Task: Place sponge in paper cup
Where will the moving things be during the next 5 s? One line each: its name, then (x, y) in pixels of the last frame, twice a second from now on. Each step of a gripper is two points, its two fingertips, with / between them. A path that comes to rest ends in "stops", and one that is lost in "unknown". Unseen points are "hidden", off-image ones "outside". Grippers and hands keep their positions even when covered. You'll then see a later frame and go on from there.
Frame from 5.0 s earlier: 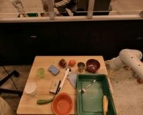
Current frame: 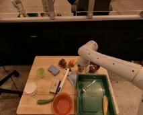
robot's right gripper: (87, 72)/(74, 64) (83, 71)/(70, 64) (80, 70)/(67, 64) (77, 69)/(63, 64) (75, 69)/(61, 63) (72, 68)/(58, 63) (70, 67)/(56, 64) (66, 67)/(53, 64) (65, 66)/(51, 63) (64, 67)/(51, 64) (65, 68)/(52, 65)

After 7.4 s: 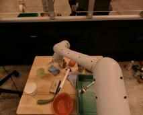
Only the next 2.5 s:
robot's right gripper: (61, 66)/(48, 64) (59, 66)/(46, 65) (58, 67)/(45, 67) (58, 70)/(45, 71) (58, 72)/(45, 73) (55, 72)/(49, 73)

